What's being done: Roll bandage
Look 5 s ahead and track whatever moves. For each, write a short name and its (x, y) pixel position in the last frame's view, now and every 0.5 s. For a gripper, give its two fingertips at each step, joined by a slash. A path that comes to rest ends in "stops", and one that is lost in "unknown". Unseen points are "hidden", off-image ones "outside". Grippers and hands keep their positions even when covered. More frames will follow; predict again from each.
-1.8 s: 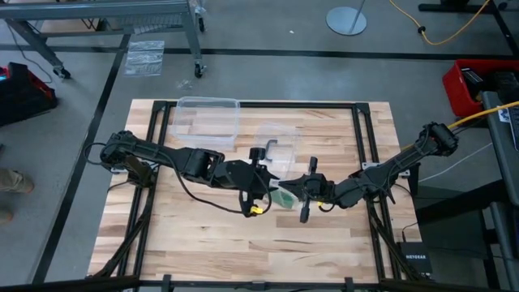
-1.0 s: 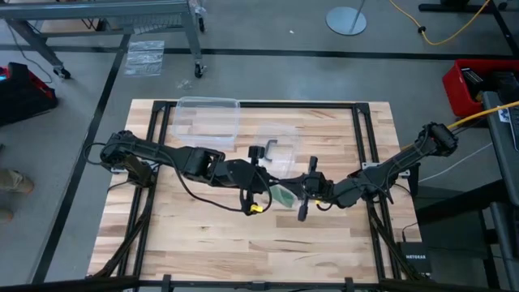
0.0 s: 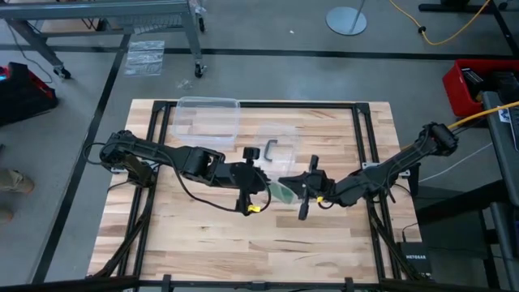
green bandage: (281, 191) (285, 187) (291, 181) (291, 185) (291, 187) (291, 186) hidden hidden hidden hidden hidden
robot's left gripper: (268, 182)/(268, 183) (262, 182)/(262, 182) (264, 180)/(264, 182) (271, 168)/(272, 179) (281, 174)/(280, 181) (280, 173)/(280, 173) (265, 147)/(265, 147) (215, 106)/(215, 106) (202, 99)/(202, 99) (205, 117)/(206, 117) (206, 118)/(209, 123)
robot's right gripper: (279, 180)/(279, 180) (289, 172)/(289, 172) (298, 165)/(298, 165) (295, 171)/(295, 171) (289, 177)/(289, 177) (290, 175)/(290, 174) (299, 158)/(300, 155) (301, 160)/(302, 157) stops

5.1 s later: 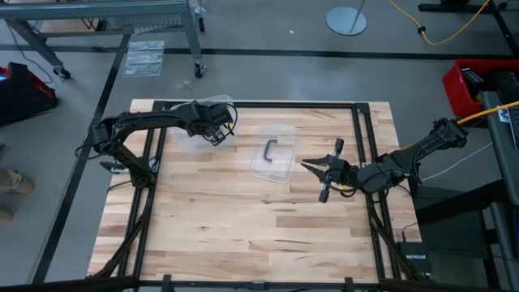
clear lid with black handle: (273, 152) (273, 152) (273, 152) (273, 152) (273, 152) (273, 152) (273, 152) (273, 152) (273, 152) (270, 161) (266, 169)
robot's left gripper: (206, 118)/(210, 124) (225, 114)/(230, 120) (243, 110)/(248, 117) (226, 137)/(230, 145) (241, 171)/(244, 178) (264, 170)/(267, 177) (260, 158)/(264, 164) (254, 160)/(255, 161) (252, 154)/(252, 154) (256, 163)/(256, 163) (258, 182)/(258, 182)
robot's right gripper: (301, 164)/(302, 160) (302, 164)/(303, 161) (304, 161)/(305, 158) (321, 152)/(323, 150) (317, 164)/(319, 162) (307, 162)/(309, 161) (298, 165)/(300, 165) (297, 170)/(299, 170) (298, 167)/(299, 168) (298, 167)/(300, 168) (299, 173)/(301, 174)

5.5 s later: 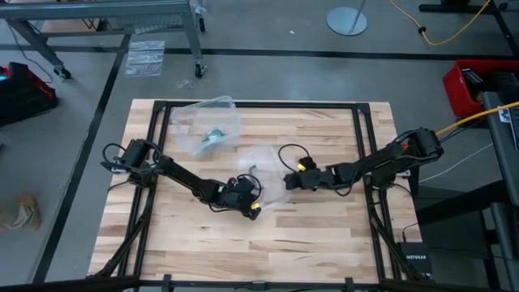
clear lid with black handle: (263, 178) (261, 176) (261, 178) (261, 179) (260, 179) (260, 179) (260, 179) (261, 176) (264, 169) (269, 166) (273, 166)
robot's left gripper: (257, 193)/(257, 193) (258, 193)/(258, 193) (262, 198)/(262, 198) (242, 187)/(242, 187) (232, 191)/(232, 191) (237, 191)/(237, 191) (240, 191)/(240, 191) (242, 186)/(242, 186) (252, 182)/(252, 182) (259, 181)/(259, 181) (266, 180)/(266, 180)
robot's right gripper: (282, 182)/(284, 182) (268, 196)/(269, 196) (282, 182)/(284, 182) (295, 180)/(297, 179) (287, 181)/(289, 180) (285, 185)/(287, 184) (286, 186)/(288, 185) (286, 187)/(288, 187) (281, 192)/(283, 192) (275, 194)/(276, 193) (274, 191)/(275, 190)

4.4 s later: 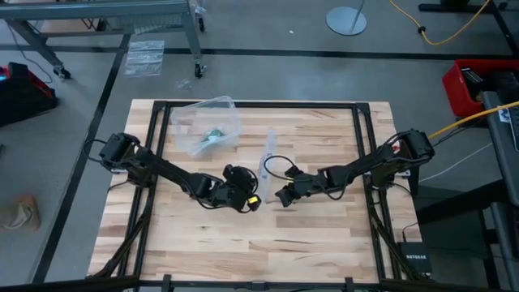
clear lid with black handle: (268, 166) (272, 165) (277, 166) (281, 170) (251, 181) (253, 177) (254, 181) (253, 181) (253, 180) (254, 178) (243, 179)
robot's left gripper: (259, 181)/(259, 181) (265, 180)/(265, 180) (270, 183)/(270, 183) (274, 195)/(274, 195) (275, 200)/(275, 200) (275, 195)/(275, 195) (277, 195)/(277, 195) (278, 194)/(278, 194) (276, 192)/(278, 196) (271, 191)/(272, 198) (269, 191)/(271, 198)
robot's right gripper: (275, 194)/(276, 193) (274, 191)/(275, 190) (270, 191)/(271, 190) (270, 196)/(271, 195) (270, 198)/(271, 197) stops

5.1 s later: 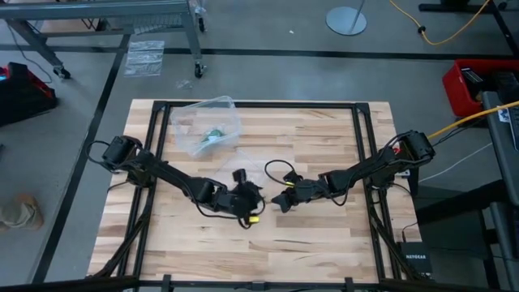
clear lid with black handle: (240, 179) (234, 182) (233, 182) (233, 182) (237, 188) (247, 201) (253, 210) (252, 213) (252, 211) stops
robot's left gripper: (264, 188)/(266, 196) (231, 185)/(234, 191) (212, 171)/(216, 175) (210, 161)/(214, 164) (218, 165)/(223, 169) (219, 180)/(223, 184) (228, 196)/(232, 200) (226, 199)/(230, 203) (225, 199)/(229, 203) (223, 199)/(227, 203) (220, 199)/(224, 203)
robot's right gripper: (271, 201)/(272, 200) (277, 196)/(279, 195) (279, 193)/(280, 192) (279, 193)/(280, 192) (279, 195)/(280, 194) (287, 205)/(289, 204) (283, 209)/(285, 208) (277, 209)/(279, 208) (276, 203)/(278, 202) (273, 204)/(274, 203) (274, 207)/(275, 206)

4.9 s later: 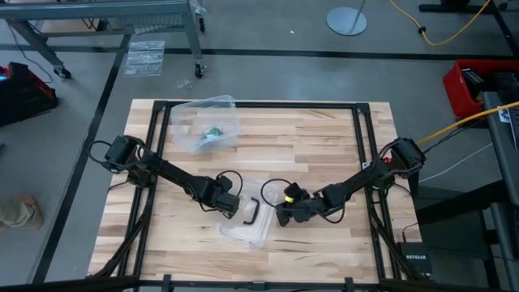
clear lid with black handle: (248, 211) (248, 213) (249, 214) (249, 216) (248, 215) (244, 218) (285, 239) (312, 251) (317, 248) stops
robot's left gripper: (219, 199)/(224, 203) (220, 200)/(224, 203) (222, 201)/(227, 205) (222, 204)/(227, 208) (220, 204)/(225, 208) (218, 204)/(222, 208) (216, 205)/(220, 209) (216, 206)/(220, 210) (217, 206)/(221, 210) (218, 207)/(222, 211) (238, 213)/(241, 218)
robot's right gripper: (274, 206)/(275, 205) (281, 211)/(283, 210) (281, 210)/(282, 209) (274, 209)/(276, 208) (272, 205)/(274, 203) (269, 209)/(270, 207) (247, 206)/(248, 204) (252, 210)/(253, 208) (253, 208)/(254, 205) (266, 204)/(267, 201) (310, 197)/(311, 195)

